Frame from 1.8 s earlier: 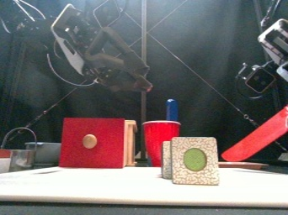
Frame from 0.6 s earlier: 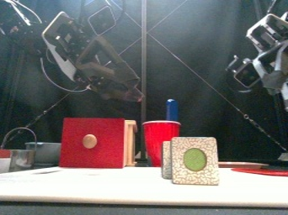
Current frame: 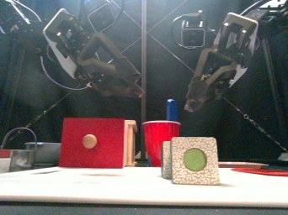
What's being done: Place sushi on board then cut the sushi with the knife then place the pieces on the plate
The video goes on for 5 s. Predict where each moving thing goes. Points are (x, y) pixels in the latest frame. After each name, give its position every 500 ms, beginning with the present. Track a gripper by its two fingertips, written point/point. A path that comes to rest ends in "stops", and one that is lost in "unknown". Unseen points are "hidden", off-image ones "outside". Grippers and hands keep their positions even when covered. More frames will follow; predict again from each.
sushi piece with green centre: hidden hidden hidden hidden (182, 148) (214, 134) hidden hidden hidden hidden hidden
left gripper: (140, 77)/(144, 94) (138, 81)/(141, 97) (133, 88)/(136, 104) (132, 91)/(135, 106) (131, 92)/(134, 107) (130, 93)/(133, 108) (129, 94)/(132, 110) (127, 96)/(131, 111) (126, 97)/(130, 112) (128, 96)/(131, 111) (130, 92)/(133, 108)
right gripper: (189, 99)/(187, 110) (178, 126)/(176, 129) (175, 142)/(173, 143) (173, 153)/(174, 152) (178, 146)/(179, 145) (210, 130)/(212, 128) (206, 135)/(211, 134) (195, 146)/(203, 145) (187, 147)/(198, 148) (198, 115)/(205, 123) (204, 92)/(201, 110)

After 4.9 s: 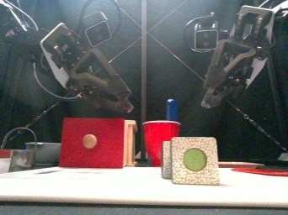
sushi piece with red centre: (177, 160) (177, 160) (177, 160) (177, 160) (177, 160) (177, 160) (177, 160) (177, 160) (177, 160) (192, 133) (213, 139)
left gripper: (130, 94)/(133, 110) (131, 83)/(134, 100) (132, 72)/(135, 90) (125, 72)/(128, 90) (117, 72)/(121, 91) (112, 72)/(116, 91) (112, 73)/(115, 91) (112, 73)/(115, 92) (111, 75)/(115, 93) (110, 77)/(114, 95) (109, 82)/(113, 100)
right gripper: (207, 88)/(204, 107) (192, 110)/(189, 123) (176, 132)/(175, 138) (175, 136)/(173, 140) (173, 139)/(171, 142) (172, 143)/(170, 145) (174, 146)/(172, 147) (175, 150)/(174, 150) (179, 156)/(179, 155) (191, 133)/(193, 131) (211, 138)/(214, 136)

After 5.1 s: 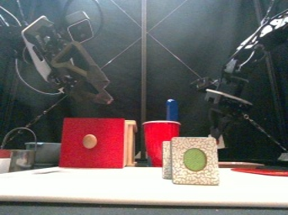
sushi piece with red centre: (181, 160) (181, 160) (181, 160) (181, 160) (181, 160) (179, 155) (177, 146) (198, 133) (214, 135) (214, 145) (214, 151)
left gripper: (109, 83)/(112, 101) (109, 85)/(112, 103) (109, 85)/(112, 103) (109, 84)/(113, 102) (110, 84)/(113, 102) (110, 85)/(113, 103) (109, 86)/(112, 104) (109, 87)/(112, 105) (109, 89)/(111, 106) stops
right gripper: (214, 140)/(217, 138) (197, 154)/(201, 154) (196, 136)/(204, 137) (200, 116)/(200, 127) (196, 120)/(189, 133) (188, 133)/(184, 139) (183, 141)/(182, 141) (202, 132)/(204, 131) (216, 133)/(219, 132) (215, 138)/(219, 138) (213, 136)/(220, 137)

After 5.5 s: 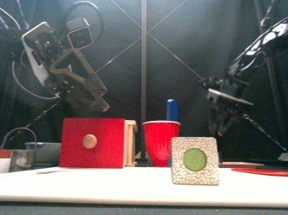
sushi piece with green centre: (195, 161) (195, 161) (195, 161) (195, 161) (198, 159) (222, 134) (229, 144) (227, 153) (227, 156) stops
left gripper: (107, 91)/(109, 108) (107, 91)/(109, 109) (106, 93)/(108, 110) (104, 96)/(105, 113) (104, 96)/(105, 113) (104, 96)/(105, 113) (104, 96)/(105, 113) (104, 96)/(105, 113) (104, 96)/(105, 113) (105, 93)/(107, 110) (113, 79)/(114, 99)
right gripper: (212, 134)/(220, 136) (208, 103)/(208, 116) (199, 112)/(194, 127) (193, 142)/(187, 146) (196, 158)/(196, 155) (220, 134)/(222, 132) (228, 143)/(231, 141) (225, 152)/(228, 151) (219, 142)/(225, 143) (212, 123)/(219, 127) (203, 92)/(206, 101)

